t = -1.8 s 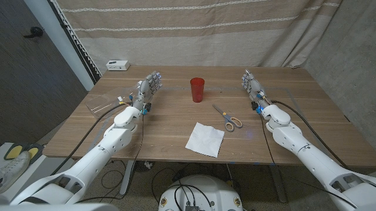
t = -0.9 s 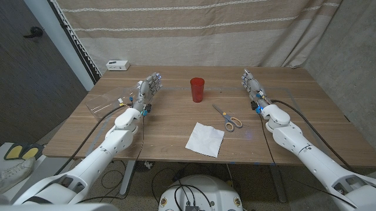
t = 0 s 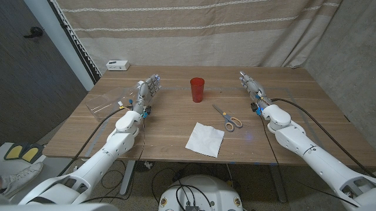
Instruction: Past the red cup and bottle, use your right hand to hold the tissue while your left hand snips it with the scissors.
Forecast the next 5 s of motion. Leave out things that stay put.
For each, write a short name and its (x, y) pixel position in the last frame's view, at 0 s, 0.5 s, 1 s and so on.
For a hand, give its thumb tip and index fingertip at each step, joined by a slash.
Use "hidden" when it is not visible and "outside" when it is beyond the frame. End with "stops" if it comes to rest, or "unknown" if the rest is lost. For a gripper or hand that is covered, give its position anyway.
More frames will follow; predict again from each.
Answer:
right robot hand: (240, 72)/(240, 77) (238, 73)/(240, 76) (235, 76)/(239, 75) (233, 77)/(238, 75) (230, 79)/(237, 75) (229, 80)/(236, 76) (227, 82)/(235, 77) (225, 85)/(233, 78) (225, 87)/(233, 80) (224, 89)/(232, 81) (224, 91)/(232, 83)

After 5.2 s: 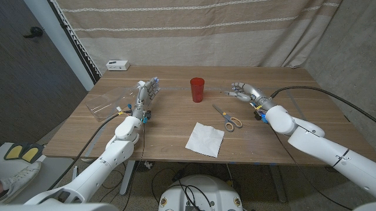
right robot hand: (224, 92)/(232, 84) (224, 94)/(232, 86) (223, 96)/(230, 86) (222, 97)/(229, 87) (221, 98)/(229, 88) (222, 100)/(230, 90) (223, 102)/(231, 91) (223, 103)/(231, 93) (223, 105)/(230, 95) (222, 107)/(230, 97) (222, 109)/(229, 99)

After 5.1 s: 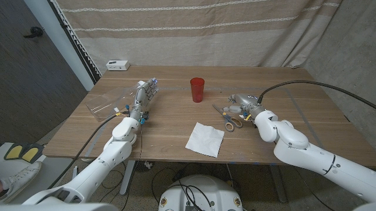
right robot hand: (222, 109)/(229, 99) (221, 111)/(228, 102) (220, 113)/(228, 104) (221, 114)/(228, 105) (221, 115)/(228, 106) (222, 116)/(227, 108) (222, 117)/(228, 109) stops

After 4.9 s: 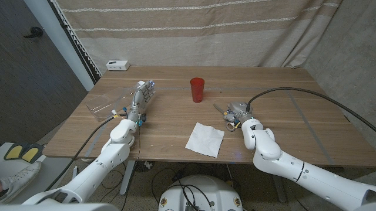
grey and orange scissors: (229, 118) (230, 118) (230, 119) (230, 116) (230, 114) (230, 112) (229, 110) (229, 107) (230, 105) stops
right robot hand: (224, 117)/(229, 111) (224, 117)/(229, 111) (225, 118)/(229, 111) (226, 114)/(229, 108) (226, 111)/(229, 105) (226, 109)/(229, 104) (226, 107)/(229, 102) (227, 104)/(230, 99) (227, 103)/(230, 97) stops

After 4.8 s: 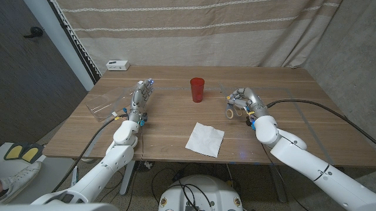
grey and orange scissors: (230, 103) (230, 103) (230, 102) (231, 100) (231, 97) (232, 95) (233, 93) (234, 93) (235, 92) (234, 90) (234, 89)
left robot hand: (146, 81)/(151, 80) (151, 81)/(156, 80) (154, 81)/(159, 80) (156, 80)/(162, 79) (160, 79)/(164, 77) (169, 78)/(169, 75) (173, 77)/(170, 72) (175, 76)/(172, 71) (176, 76)/(174, 71) (179, 76)/(178, 72) (182, 79)/(181, 74)
right robot hand: (227, 101)/(230, 96) (228, 101)/(231, 96) (228, 100)/(231, 95) (229, 98)/(232, 93) (229, 96)/(232, 91) (230, 92)/(233, 89) (232, 90)/(235, 88) (233, 89)/(236, 87) (234, 87)/(237, 85) stops

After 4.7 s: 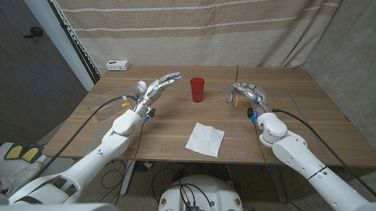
grey and orange scissors: (234, 90) (234, 88) (234, 86) (234, 85) (233, 84) (233, 83) (232, 82) (230, 82) (228, 81) stops
left robot hand: (180, 77)/(179, 73) (183, 80)/(182, 74) (186, 84)/(185, 76) (189, 86)/(188, 78) (190, 82)/(188, 87) (191, 81)/(189, 94) (194, 84)/(191, 99) (197, 86)/(193, 101) (200, 88)/(195, 102) (203, 88)/(198, 102) (205, 89)/(199, 103)
right robot hand: (233, 86)/(236, 84) (233, 84)/(237, 82) (234, 82)/(237, 81) (234, 81)/(237, 79) (234, 79)/(237, 78) (233, 78)/(237, 77) (232, 78)/(236, 77) (231, 77)/(234, 76) (229, 77)/(233, 76) stops

